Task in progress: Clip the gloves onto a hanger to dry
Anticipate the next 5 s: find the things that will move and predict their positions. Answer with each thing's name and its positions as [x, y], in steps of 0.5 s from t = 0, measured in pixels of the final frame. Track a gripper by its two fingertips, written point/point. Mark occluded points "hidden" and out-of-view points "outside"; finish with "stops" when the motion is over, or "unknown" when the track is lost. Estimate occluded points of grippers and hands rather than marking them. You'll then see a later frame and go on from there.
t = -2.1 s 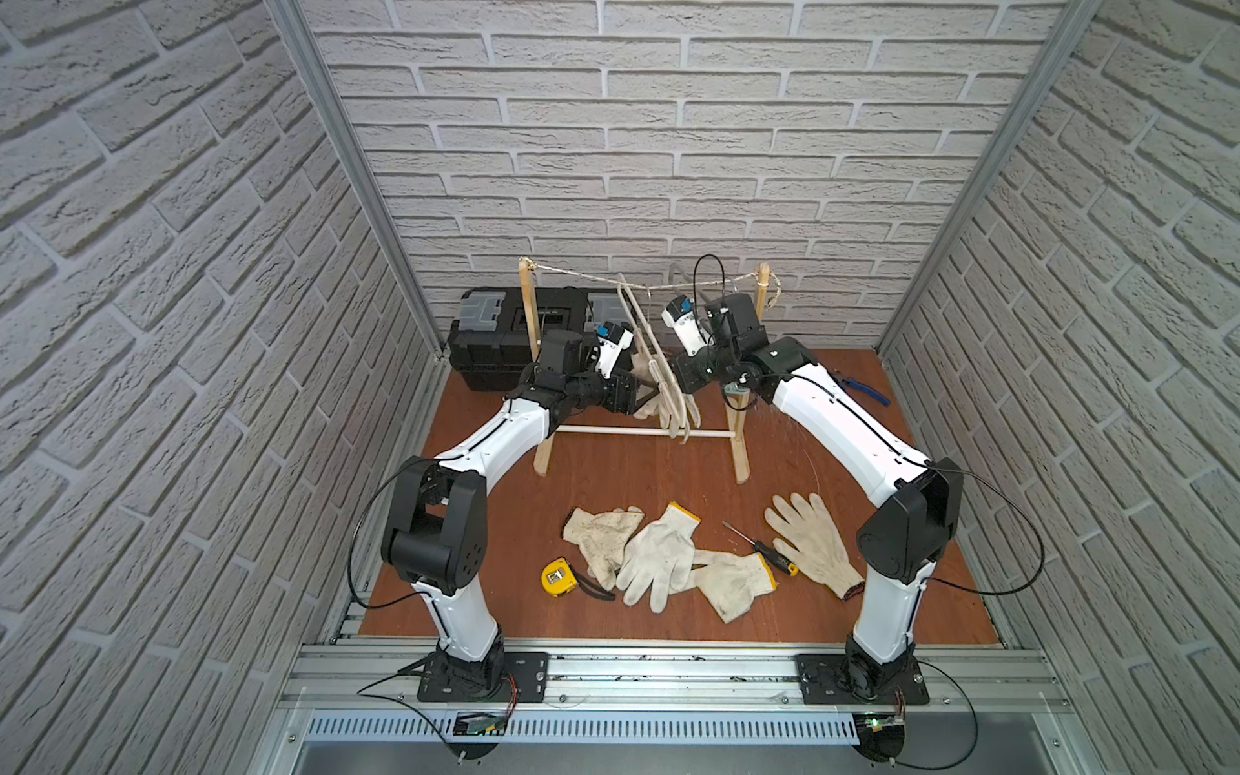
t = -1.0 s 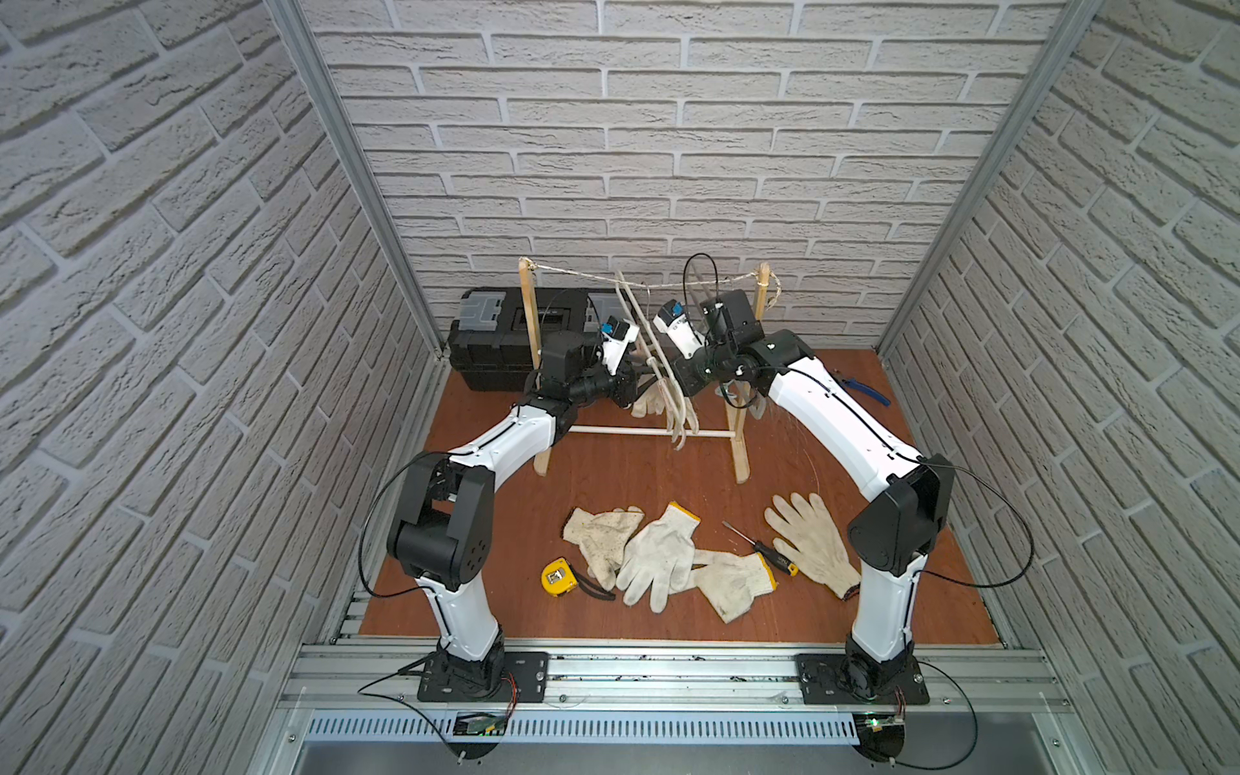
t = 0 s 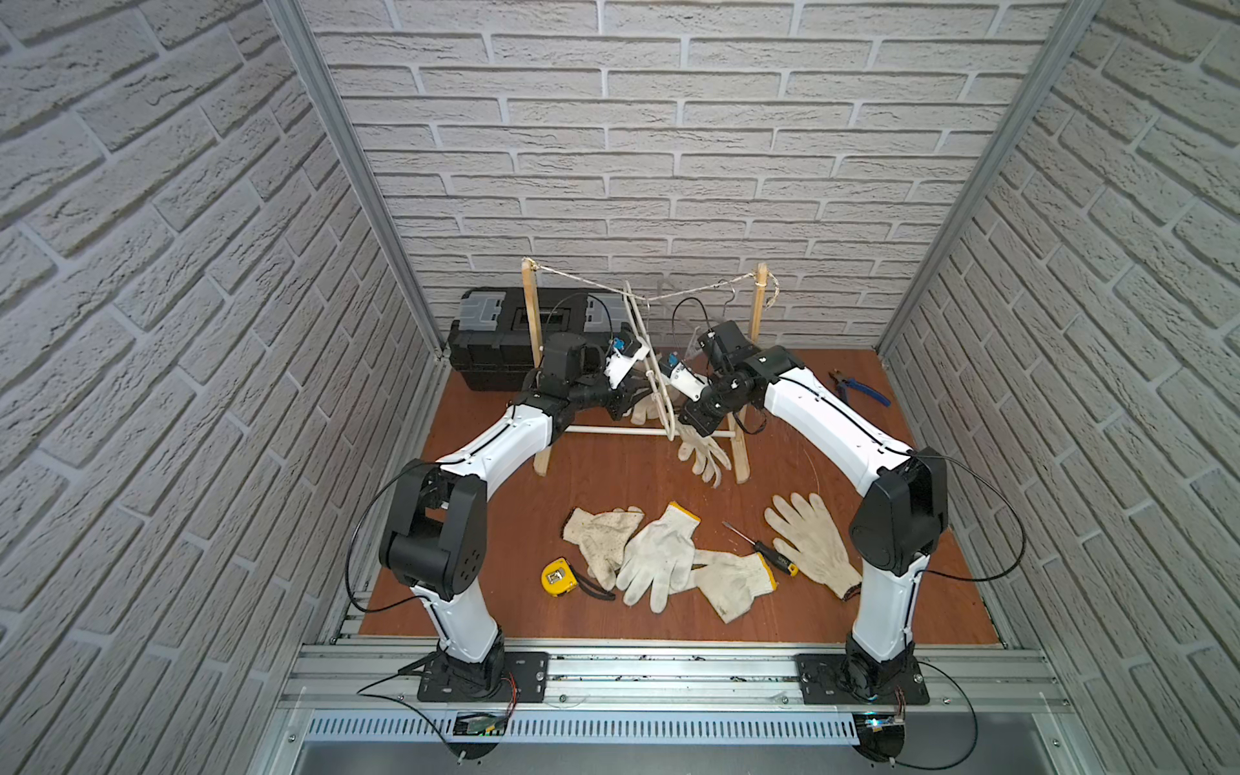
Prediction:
beige work glove: [701, 448] [697, 454] [679, 454] [677, 449] [670, 443] [661, 439] [648, 421] [645, 409] stops
stained beige work glove: [603, 541] [603, 541] [603, 541] [603, 541] [603, 541] [603, 541] [603, 541] [603, 541] [603, 541] [604, 538] [599, 515]
robot's left gripper: [653, 381]/[658, 388] [654, 391]/[658, 399] [656, 394]/[659, 402] [658, 394]/[661, 402] [658, 395]/[661, 403] [652, 392]/[661, 412] [622, 395]/[645, 420] [571, 470]/[604, 484] [550, 522]/[577, 521] [564, 533]/[572, 533] [574, 493]/[575, 493]
robot's right gripper: [683, 419]/[684, 418] [678, 434]/[679, 433] [673, 427]/[673, 426] [670, 422]/[670, 421] [668, 417]/[668, 416] [666, 413]/[668, 408] [673, 414]/[684, 398] [693, 426]/[709, 409] [712, 444]/[733, 428] stops

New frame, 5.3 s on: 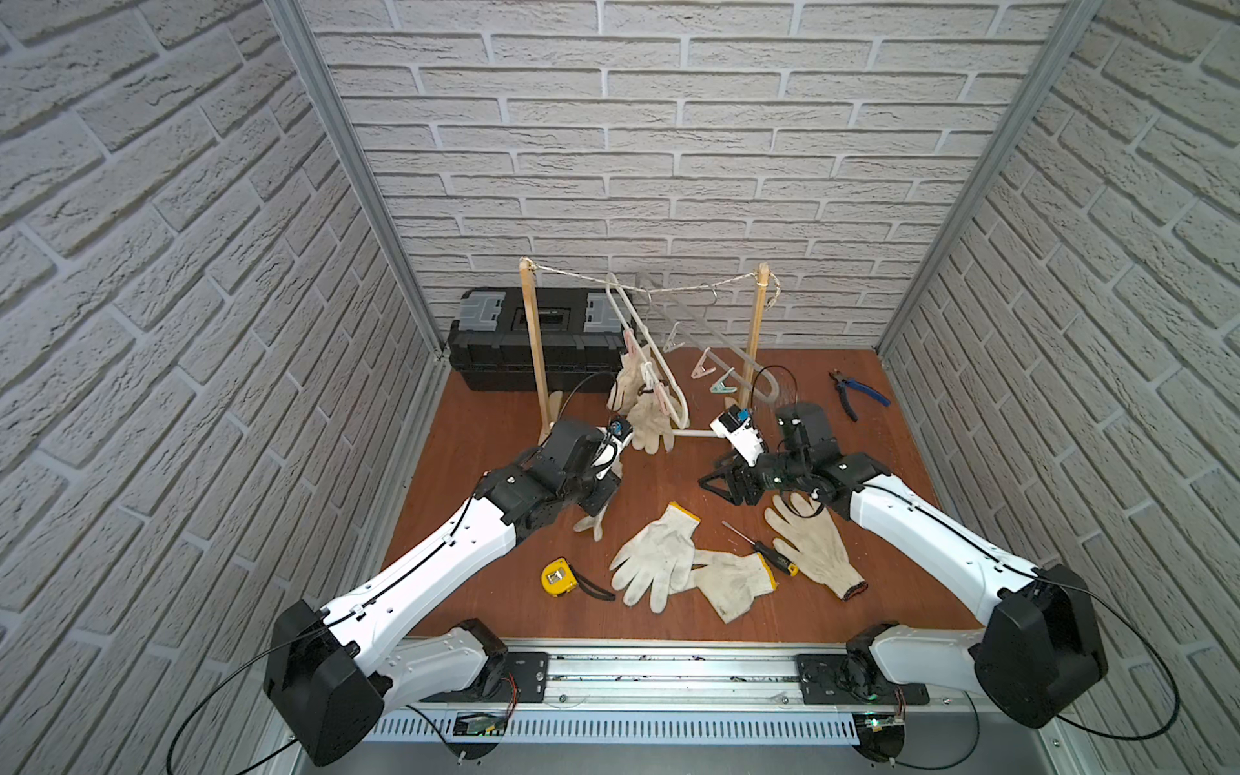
stained beige work glove: [597, 502] [657, 510] [668, 519] [672, 515] [678, 495] [696, 481] [703, 474] [707, 469] stops
robot's left gripper: [607, 471]/[607, 472] [654, 484]/[655, 486] [662, 483]/[663, 485] [658, 479]/[659, 480] [619, 422]/[642, 452] [637, 401]/[662, 427] [649, 384]/[674, 408] [659, 377]/[679, 398] [650, 384]/[674, 412] stops
robot's right gripper: [699, 484]/[711, 468] [680, 494]/[687, 473] [669, 490]/[672, 473] [674, 482]/[674, 481] [683, 465]/[683, 464] [696, 450]/[696, 449] [702, 440]/[702, 439] stops

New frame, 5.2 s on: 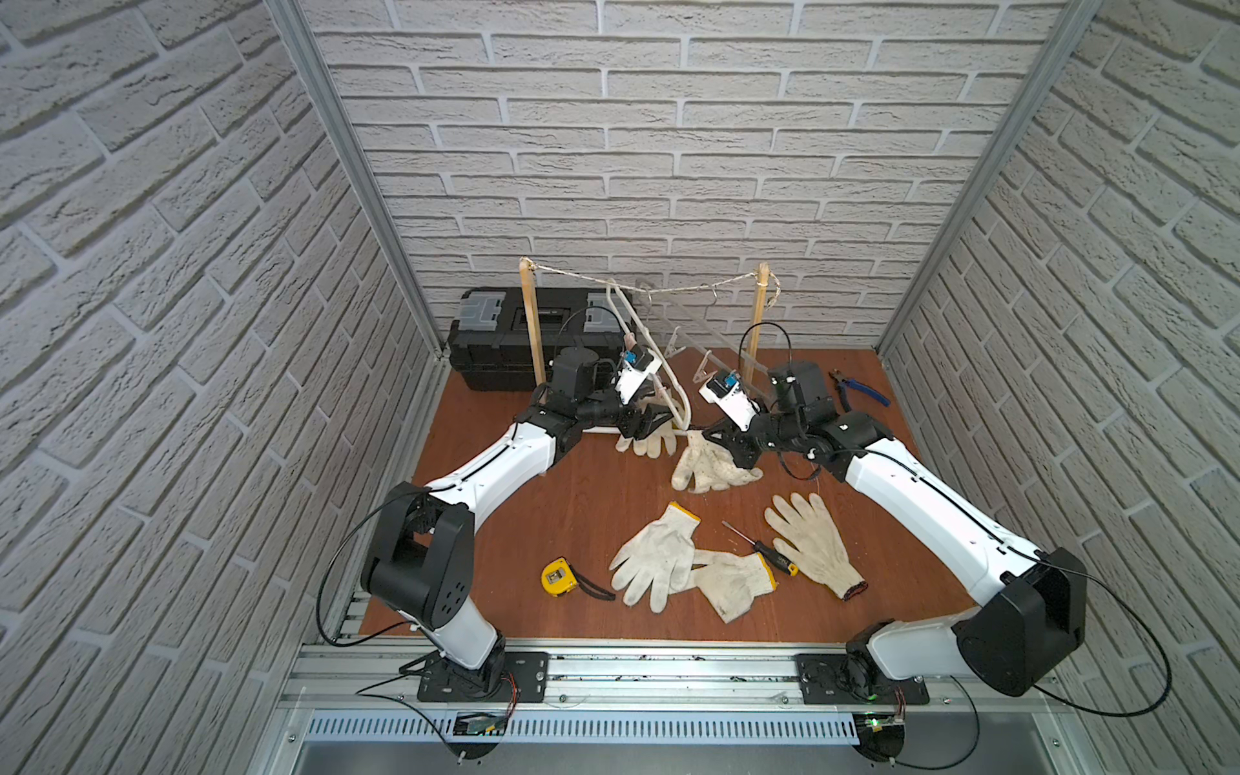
stained beige work glove: [711, 463] [712, 461] [710, 460] [709, 460] [711, 461] [708, 463] [696, 469] [688, 473] [683, 466] stops
robot's left gripper: [657, 388]/[675, 413] [659, 385]/[676, 411] [662, 383]/[675, 403] [663, 379]/[674, 396] [665, 379]/[674, 393] [667, 388]/[673, 396] [664, 409]/[668, 417] stops
robot's right gripper: [705, 435]/[706, 434] [706, 434]/[707, 433] [706, 434]/[707, 433] [703, 431]/[704, 430] [701, 434]/[702, 433] [706, 432]/[707, 431] [683, 440]/[684, 439] [677, 448]/[677, 447] [675, 440]/[675, 440] stops

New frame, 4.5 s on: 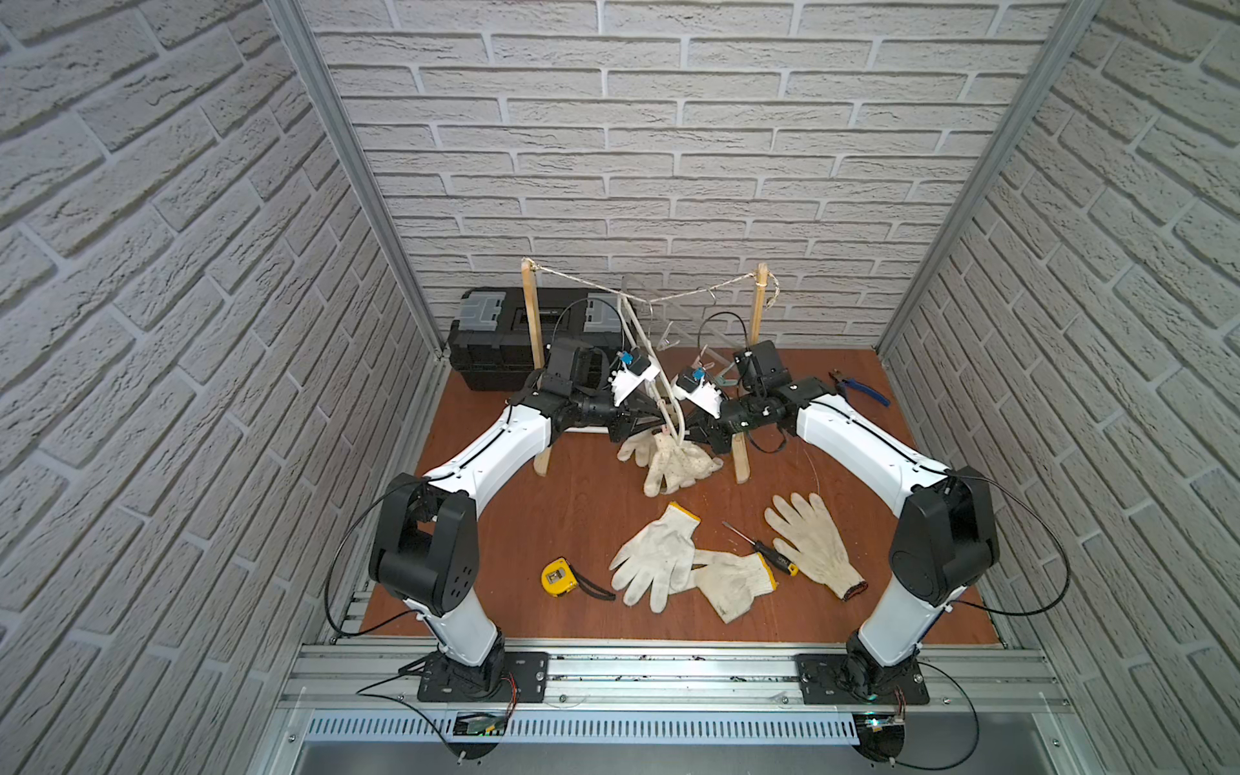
beige work glove: [643, 436] [645, 436] [641, 437] [641, 418] [636, 393] [642, 389] [644, 388] [638, 380] [586, 375] [598, 368] [598, 371]
stained beige work glove: [680, 461] [680, 461] [680, 458] [673, 457] [658, 454] [647, 450] [637, 446] [618, 434] [566, 433] [568, 425] [558, 419]
cream clip hanger: [651, 366] [653, 366] [650, 362] [648, 359] [642, 356] [641, 352] [640, 350] [618, 343] [556, 336] stops
robot's left gripper: [666, 413]/[669, 421] [668, 414]/[671, 422] [666, 410]/[670, 422] [653, 406]/[668, 432] [598, 402]/[638, 428] [611, 395]/[657, 416] [603, 401]/[625, 410] [587, 406]/[590, 407] [515, 406]/[519, 407] [504, 413]/[519, 415] [486, 423]/[544, 432]
robot's right gripper: [674, 435]/[674, 434] [674, 433]/[675, 432] [673, 427]/[674, 426] [668, 424]/[669, 419] [653, 423]/[657, 415] [640, 421]/[645, 413] [641, 421]/[646, 413] [649, 426]/[660, 411] [670, 430]/[685, 413] [688, 477]/[706, 465] [693, 527]/[718, 522]

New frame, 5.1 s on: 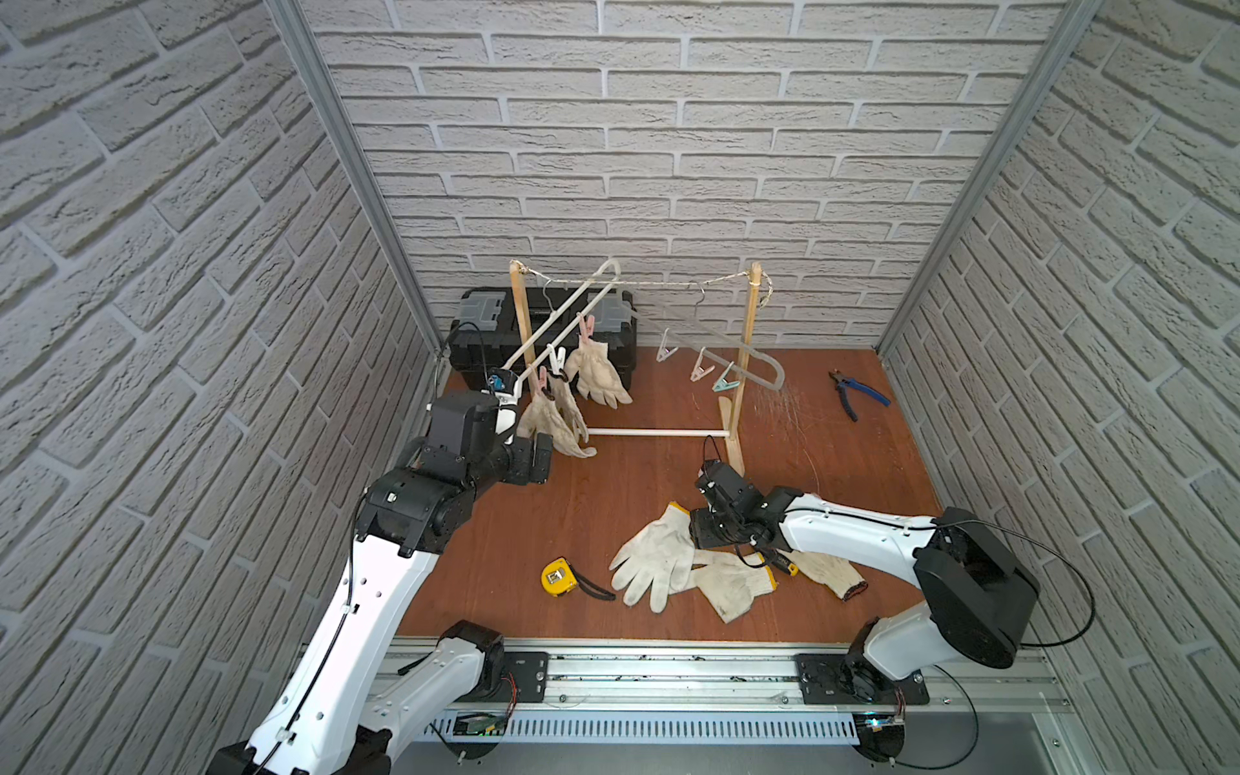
beige work glove: [597, 372] [603, 378] [596, 374] [596, 367] [593, 366] [587, 364] [584, 362] [581, 362] stops
stained beige work glove: [554, 418] [554, 422] [549, 417] [557, 411] [573, 411] [585, 415] [589, 415] [591, 417] [589, 420] stops
white glove with yellow cuff: [657, 556] [657, 556] [657, 545] [680, 513] [686, 495] [682, 488] [676, 489] [682, 491] [714, 485] [757, 431] [748, 410]
robot's left gripper: [491, 431]/[548, 440] [567, 450]/[617, 467] [603, 459]/[649, 475] [622, 449]/[663, 469] [658, 447]/[678, 480] [674, 463]/[676, 467] [671, 462]/[672, 465] [669, 456]/[672, 466] [647, 410]/[673, 441] [631, 380]/[664, 405] [626, 341]/[657, 370]
robot's right gripper: [691, 530]/[716, 527] [680, 523]/[698, 524] [683, 514]/[683, 514] [695, 475]/[696, 475] [697, 465]/[697, 465] [694, 460]/[694, 460] [691, 467]/[697, 450] [681, 461]/[681, 460] [712, 479]/[712, 479] [762, 411]/[763, 411] [742, 380]/[743, 380]

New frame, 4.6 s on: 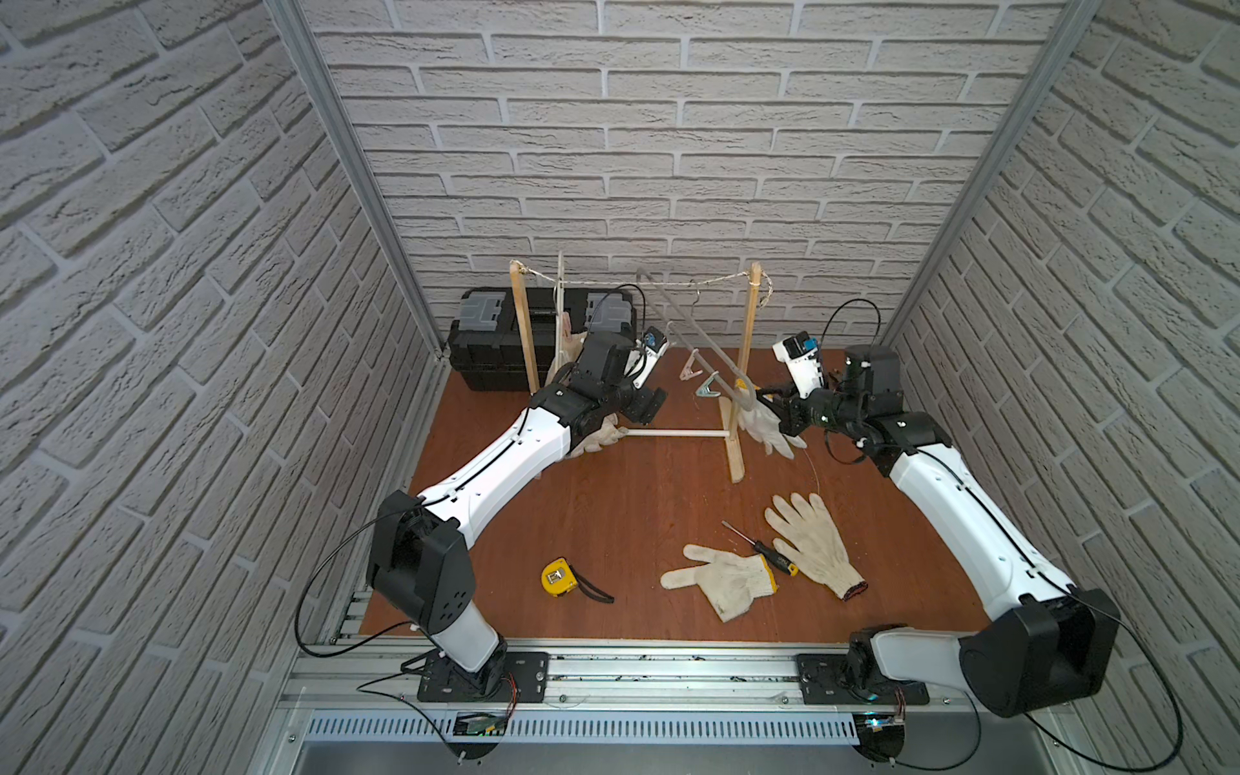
beige work glove: [573, 358] [573, 359] [573, 360] [573, 360] [573, 358] [572, 358] [572, 362] [575, 368] [593, 378] stops
stained beige work glove: [591, 426] [589, 428] [587, 430] [587, 430] [591, 426] [593, 426] [587, 428] [583, 422] [575, 418] [569, 418] [564, 417]
white glove with yellow cuff: [765, 420] [744, 407] [722, 394] [703, 387] [705, 374] [686, 360] [657, 360] [649, 366] [645, 374] stops
gray clip hanger: [701, 341] [698, 342] [694, 343] [692, 345] [692, 343] [682, 341] [665, 345] stops
robot's left gripper: [629, 368]/[663, 393] [629, 342]/[659, 371] [634, 327]/[661, 359] [642, 330]/[667, 363] [649, 347]/[675, 382] [642, 354]/[669, 389] [608, 344]/[636, 379] [603, 332]/[629, 368] [610, 337]/[628, 369] [618, 339]/[633, 365] [627, 337]/[635, 352]
robot's right gripper: [758, 394]/[758, 394] [739, 378]/[739, 378] [724, 362]/[725, 362] [708, 354]/[708, 354] [703, 338]/[703, 338] [682, 319]/[682, 319] [658, 322]/[658, 322] [650, 327]/[651, 327] [644, 333]/[645, 332] [641, 340]/[641, 339] [640, 342]/[640, 342]

